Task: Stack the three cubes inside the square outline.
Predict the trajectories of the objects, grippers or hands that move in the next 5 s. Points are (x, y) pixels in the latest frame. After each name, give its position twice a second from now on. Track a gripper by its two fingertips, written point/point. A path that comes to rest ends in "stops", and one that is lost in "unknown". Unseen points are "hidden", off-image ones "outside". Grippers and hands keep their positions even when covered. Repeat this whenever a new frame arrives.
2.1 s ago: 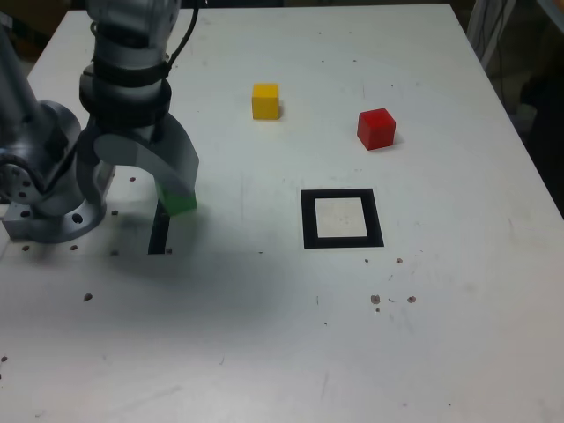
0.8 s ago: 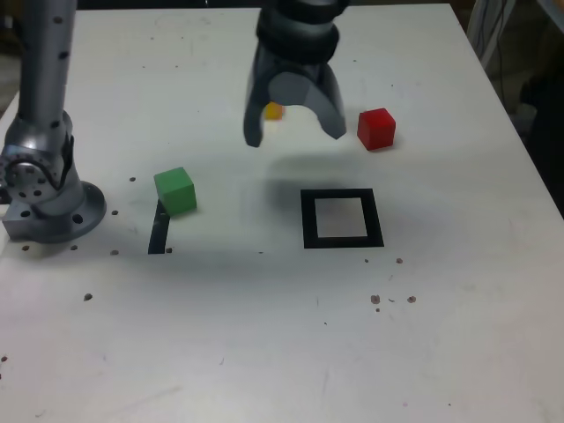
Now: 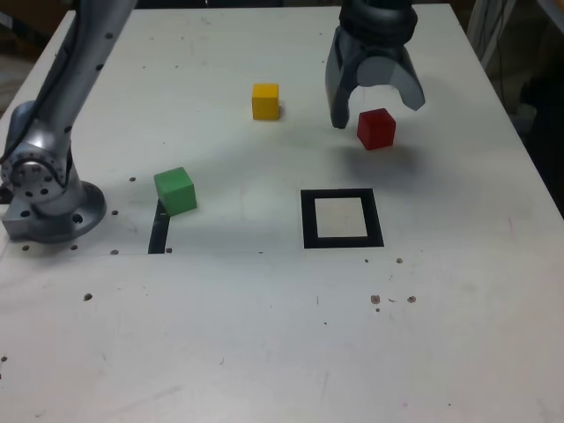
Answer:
red cube: (376, 129) (376, 129) (374, 129) (366, 134) (354, 143) (325, 186) (336, 205) (335, 210) stops
gripper: (404, 122)/(341, 118) (405, 129)/(352, 127) (381, 137)/(355, 136) (369, 139)/(349, 138) (362, 156)/(339, 153) (334, 199)/(310, 195) (346, 218)/(321, 215) (385, 224)/(317, 214) (369, 166)/(294, 157) (304, 80)/(240, 68) (284, 110)/(230, 93)

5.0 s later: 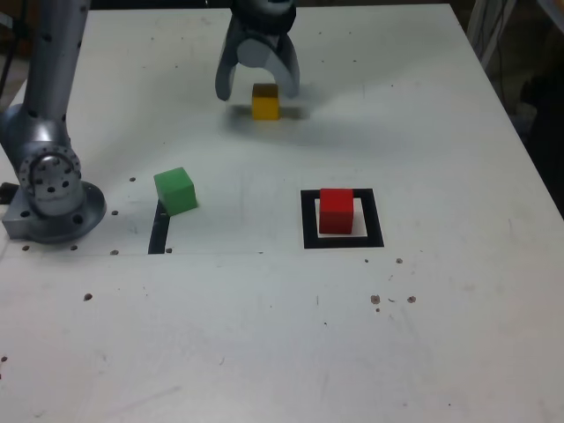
yellow cube: (265, 101) (265, 101) (265, 101) (257, 103) (281, 83) (320, 165) (332, 183) (333, 188) (335, 187) stops
gripper: (284, 110)/(230, 93) (288, 117)/(251, 108) (267, 114)/(249, 110) (258, 112)/(245, 109) (285, 95)/(268, 92) (328, 177)/(309, 173) (335, 195)/(317, 190) (337, 201)/(318, 196) (348, 200)/(322, 193) (373, 208)/(316, 192) (392, 181)/(312, 162)

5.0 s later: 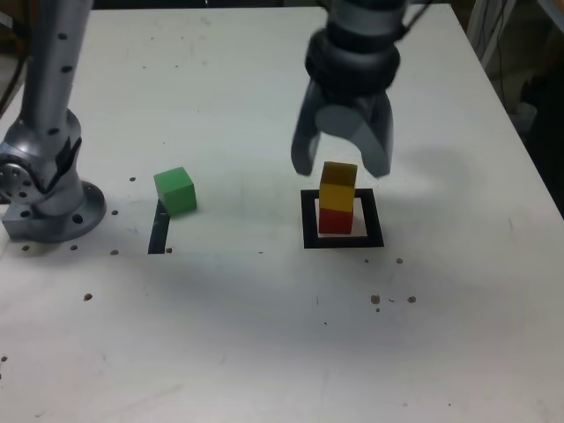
green cube: (175, 191) (175, 191) (175, 191) (175, 191) (177, 191) (183, 190) (194, 180) (237, 143) (289, 99) (334, 110) (332, 136)
gripper: (392, 181)/(312, 162) (276, 122)/(197, 110) (197, 184)/(124, 180) (210, 199)/(139, 197) (178, 203)/(145, 202) (188, 214)/(165, 215) (194, 199)/(182, 200) (207, 126)/(196, 126) (288, 118)/(276, 116) (329, 131)/(317, 129) (326, 156)/(315, 153)

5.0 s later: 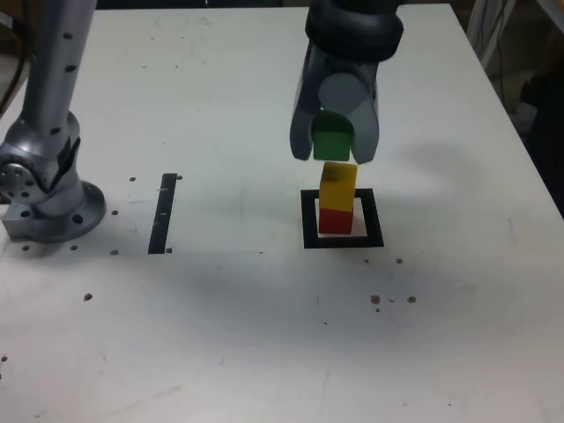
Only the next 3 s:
green cube: (332, 136) (337, 149) (339, 159) stops
gripper: (326, 156)/(315, 153) (333, 169)/(318, 165) (354, 184)/(322, 176) (380, 192)/(312, 173) (381, 152)/(296, 136) (266, 136)/(180, 117) (210, 203)/(133, 183)

